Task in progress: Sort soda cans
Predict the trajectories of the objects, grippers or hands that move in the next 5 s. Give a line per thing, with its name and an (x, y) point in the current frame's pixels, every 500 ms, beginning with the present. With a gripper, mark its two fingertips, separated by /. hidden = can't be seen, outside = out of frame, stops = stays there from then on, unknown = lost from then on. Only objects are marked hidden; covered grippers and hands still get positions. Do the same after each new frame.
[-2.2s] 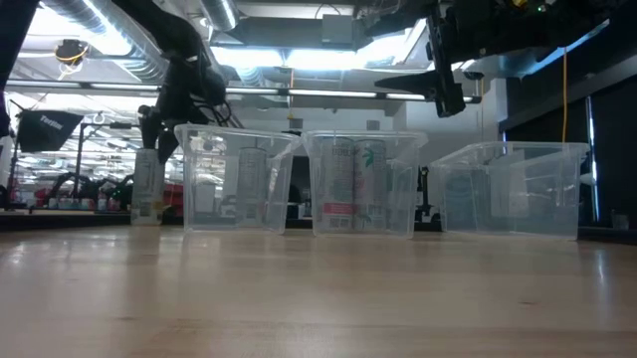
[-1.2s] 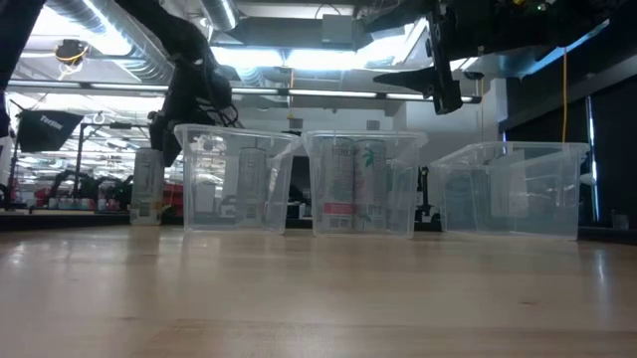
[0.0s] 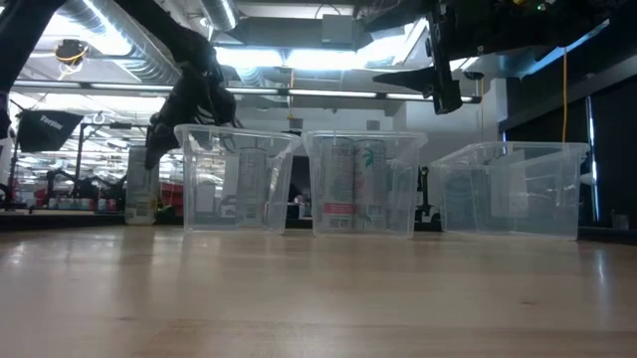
silver slim soda can: (142, 185) (156, 138) (187, 91) (208, 79) (207, 90) (203, 102) (216, 111) (219, 140) (208, 175) (207, 184) (208, 184)
robot's left gripper: (147, 159)/(148, 165) (154, 117)/(157, 124) (176, 61)/(183, 66) (201, 57)/(205, 56) (206, 69)/(209, 66) (205, 82)/(207, 80) (219, 83)/(219, 83) (219, 113)/(218, 113) (213, 155)/(215, 156) (213, 159)/(213, 165) (221, 128)/(223, 134)
robot's right gripper: (372, 78)/(365, 31) (372, 77)/(365, 30) (382, 96)/(369, 50) (428, 42)/outside (431, 51)/(420, 0) (430, 52)/(419, 1) (431, 63)/(418, 12) (419, 85)/(403, 38) (412, 95)/(395, 48) (412, 94)/(394, 47) (418, 100)/(399, 55)

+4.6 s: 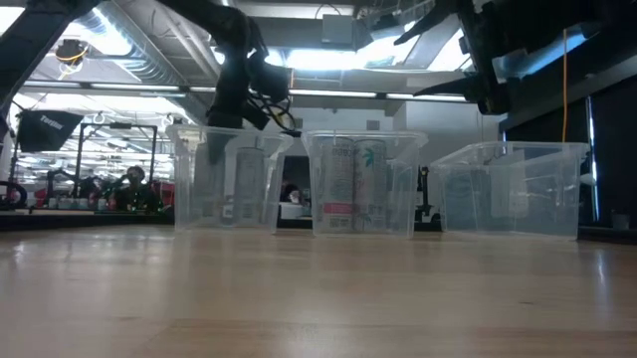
robot's left gripper: (213, 157)/(213, 163) (223, 119)/(225, 124) (234, 58)/(240, 49) (203, 52)/(218, 34) (154, 46)/(182, 23) (33, 7)/outside outside outside outside outside outside
robot's right gripper: (412, 94)/(394, 47) (420, 100)/(400, 55) (422, 98)/(403, 52) (423, 98)/(403, 51) (425, 98)/(404, 51) (426, 102)/(403, 56) (423, 123)/(398, 78) (414, 116)/(391, 69) (410, 132)/(384, 86) stops

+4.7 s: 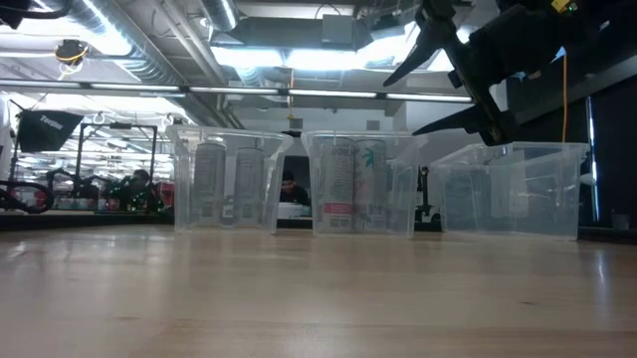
white soda can with red print: hidden hidden (66, 77) (163, 57) (229, 70) (242, 126) (253, 176) (252, 185) stops
robot's left gripper: outside outside (12, 60)/(37, 52) (167, 38)/(185, 25) (217, 56)/(233, 51) (241, 108)/(254, 107) (249, 150)/(261, 152) (247, 168)/(261, 170) (242, 136)/(255, 138) (232, 51)/(246, 39) (228, 21)/outside
robot's right gripper: (411, 133)/(385, 87) (410, 132)/(384, 86) (410, 132)/(384, 85) (410, 132)/(384, 85) (401, 118)/(378, 72) (399, 115)/(377, 68) (399, 115)/(377, 67) (401, 119)/(379, 71) (401, 119)/(379, 71) (402, 120)/(379, 73) (405, 124)/(381, 77)

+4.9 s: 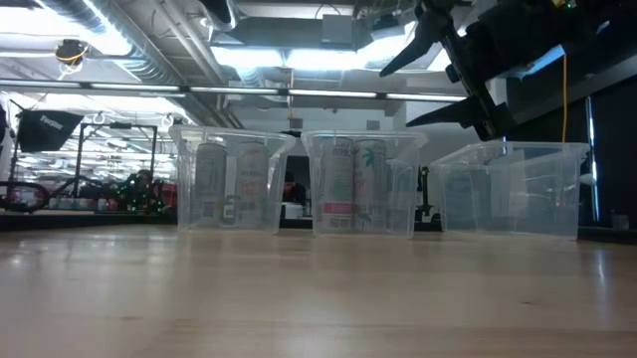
white and orange Celsius can: hidden hidden hidden hidden hidden hidden hidden hidden (75, 64) (116, 53) (193, 36)
robot's left gripper: (229, 22)/outside (177, 15)/outside (57, 36)/(68, 9) (3, 104)/outside outside outside outside outside (62, 83)/(49, 68) (122, 72)/(114, 47) (201, 53)/(194, 15)
robot's right gripper: (405, 124)/(381, 77) (405, 124)/(381, 77) (405, 124)/(381, 77) (401, 117)/(378, 70) (381, 131)/(360, 82) (381, 131)/(360, 82) (382, 132)/(360, 84) (382, 132)/(360, 84) (381, 131)/(360, 82) (381, 129)/(359, 79) (359, 114)/(341, 62)

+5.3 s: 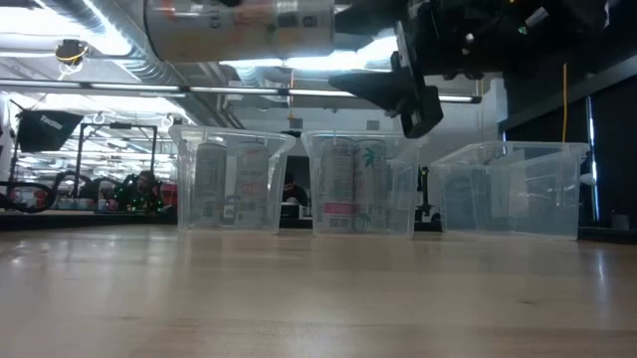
white and orange Celsius can: (240, 27) (253, 25) (267, 23) (272, 39) (274, 52) hidden hidden hidden hidden hidden hidden
robot's left gripper: (238, 45)/(232, 10) (253, 42)/(248, 9) (265, 42)/(263, 11) (268, 45)/(268, 17) (266, 35)/outside (238, 72)/(235, 51) outside outside outside outside outside
robot's right gripper: (330, 81)/(323, 28) (316, 47)/outside (319, 44)/outside (315, 47)/(311, 2) (331, 60)/(322, 16) (397, 44)/(383, 6) outside outside outside outside outside

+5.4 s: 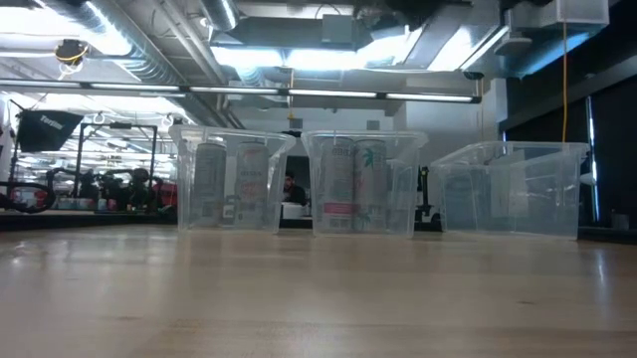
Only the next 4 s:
white and orange Celsius can: hidden hidden (214, 146) (214, 162) (215, 178) (215, 183) stops
robot's left gripper: outside (234, 62)/(251, 56) (226, 111)/(244, 109) (224, 148)/(243, 148) (221, 152)/(245, 153) (226, 108)/(247, 107) (249, 52)/(251, 32) (237, 99)/(248, 90) (229, 133)/(245, 131)
robot's right gripper: outside (424, 87)/(388, 33) (433, 136)/(404, 77) (440, 145)/(413, 84) (440, 147)/(413, 86) stops

